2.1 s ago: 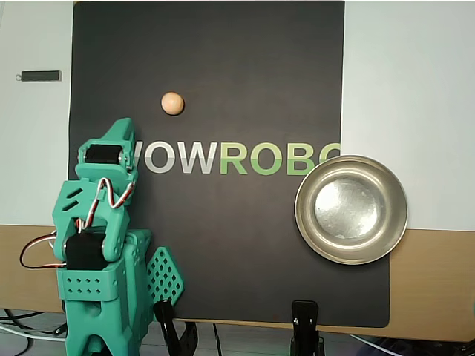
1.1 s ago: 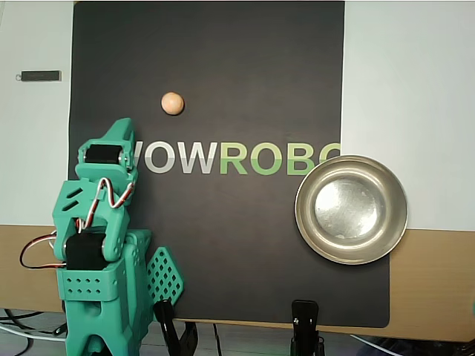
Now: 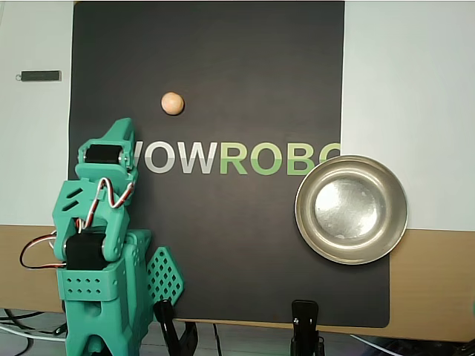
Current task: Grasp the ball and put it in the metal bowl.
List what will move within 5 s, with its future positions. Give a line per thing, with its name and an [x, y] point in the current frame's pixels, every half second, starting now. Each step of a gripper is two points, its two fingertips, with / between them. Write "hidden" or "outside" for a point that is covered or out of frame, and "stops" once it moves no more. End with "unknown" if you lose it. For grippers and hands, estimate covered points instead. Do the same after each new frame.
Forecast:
green robot gripper: [127, 119]/[129, 125] [127, 119]/[129, 125] [127, 119]/[129, 125] [127, 119]/[129, 125] [127, 119]/[129, 125] [127, 119]/[129, 125] [127, 119]/[129, 125] [125, 125]/[127, 131] [114, 130]/[115, 136] [109, 112]/[109, 118] [114, 90]/[113, 95]

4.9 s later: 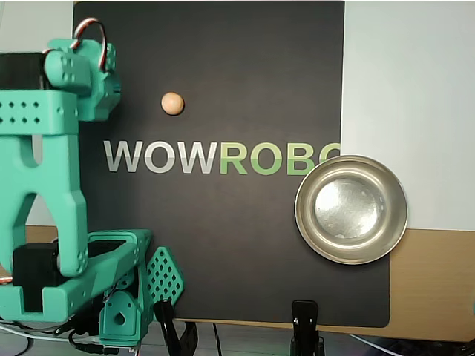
green robot gripper: [113, 90]/[112, 96] [117, 89]/[115, 94] [123, 88]/[117, 92] [134, 84]/[128, 89] [145, 85]/[139, 89] [154, 88]/[145, 93] [161, 90]/[149, 97] [167, 90]/[151, 99] [177, 90]/[159, 103] [180, 99]/[161, 113] [186, 98]/[167, 111]

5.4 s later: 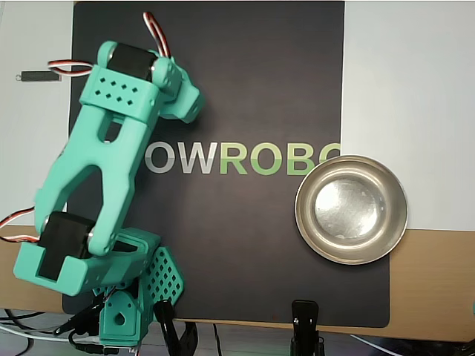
green robot gripper: [191, 98]/[171, 111] [189, 102]/[169, 115] [189, 100]/[169, 113] [190, 101]/[170, 114] [191, 103]/[171, 115] [186, 101]/[167, 114] [181, 99]/[162, 112] [179, 97]/[159, 111] [180, 94]/[161, 108] stops

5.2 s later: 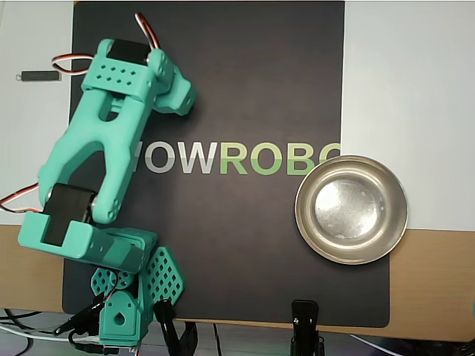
green robot gripper: [182, 96]/[163, 109] [182, 97]/[164, 109] [181, 98]/[164, 110] [183, 98]/[166, 109] [178, 102]/[160, 113] [185, 98]/[171, 112] [203, 87]/[197, 106] [246, 117]/[238, 133] [296, 157]/[283, 168] [346, 197]/[329, 203] [359, 209]/[340, 211]

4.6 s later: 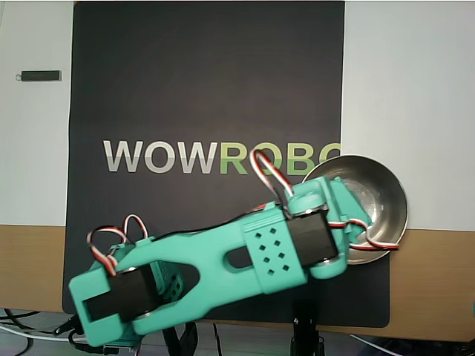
green robot gripper: [356, 205]/[338, 210] [359, 209]/[341, 211] [362, 213]/[344, 212] [364, 217]/[346, 214] [365, 219]/[347, 217] [366, 221]/[347, 219] [369, 221]/[347, 218] [370, 221]/[343, 218] [358, 211]/[329, 211] [310, 180]/[284, 187] [241, 140]/[220, 155]

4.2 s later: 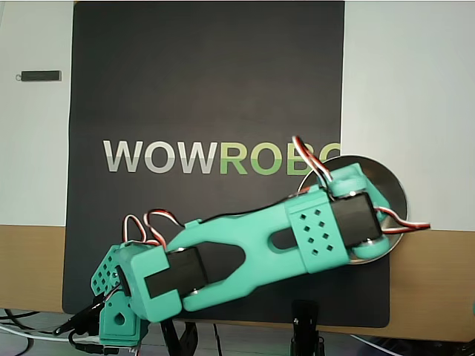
green robot gripper: [351, 204]/[322, 206] [282, 164]/[258, 174] [213, 124]/[194, 142] [174, 107]/[160, 126] [155, 106]/[147, 121] [136, 104]/[133, 116] [127, 93]/[128, 101] [126, 92]/[128, 97] [123, 96]/[125, 101] [127, 105]/[129, 110] [134, 115]/[135, 121]

